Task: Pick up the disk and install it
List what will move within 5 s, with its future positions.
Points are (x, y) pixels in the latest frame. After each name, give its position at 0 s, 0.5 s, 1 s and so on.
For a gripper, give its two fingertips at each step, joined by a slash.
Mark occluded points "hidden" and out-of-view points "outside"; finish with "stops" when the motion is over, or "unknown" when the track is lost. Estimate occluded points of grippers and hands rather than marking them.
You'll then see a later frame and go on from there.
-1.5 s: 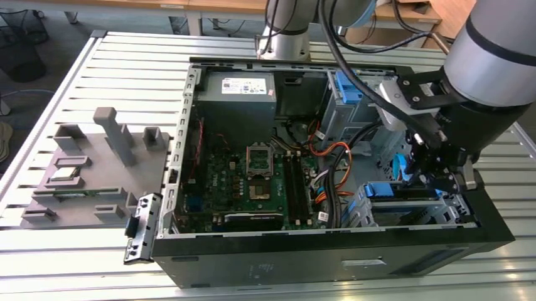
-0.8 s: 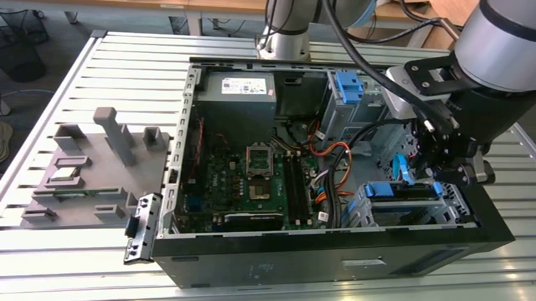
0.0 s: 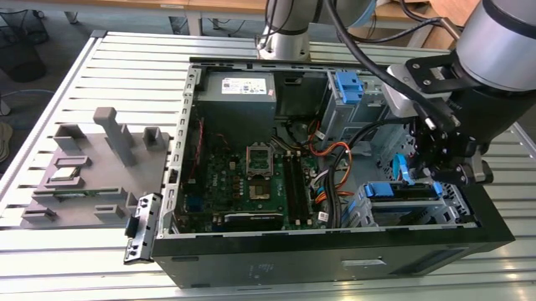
gripper: (418, 166)/(422, 174) (407, 167)/(411, 176) (404, 167)/(408, 176) (405, 167)/(408, 176) (407, 167)/(410, 176) (415, 167)/(418, 176) (424, 167)/(427, 176) stops

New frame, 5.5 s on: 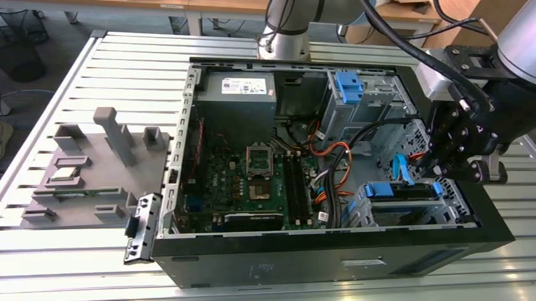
gripper: (428, 165)/(431, 174) (430, 163)/(433, 172) (429, 161)/(432, 170) (428, 158)/(431, 167) (428, 155)/(431, 164) (431, 153)/(434, 162) (435, 152)/(438, 160) (439, 150)/(443, 158) (441, 147)/(444, 155) (442, 146)/(446, 154) (445, 144)/(449, 152)

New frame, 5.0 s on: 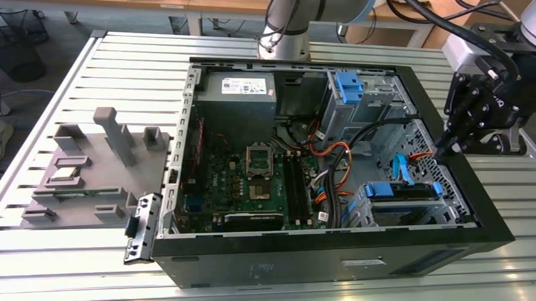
gripper: (445, 144)/(449, 152) (450, 144)/(454, 152) (451, 144)/(455, 152) (446, 144)/(449, 152) (438, 144)/(441, 152) (435, 143)/(438, 151) (435, 143)/(438, 151) stops

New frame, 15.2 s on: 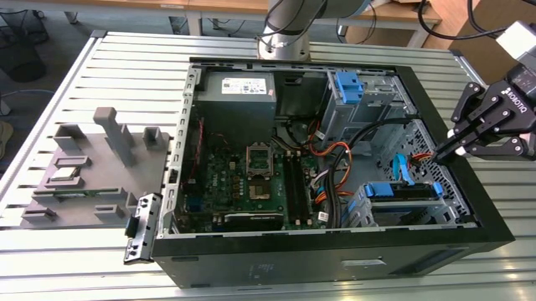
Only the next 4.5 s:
gripper: (444, 153)/(446, 157) (444, 153)/(447, 157) (444, 153)/(447, 158) (441, 154)/(443, 158) (435, 154)/(437, 159) (432, 156)/(434, 160) stops

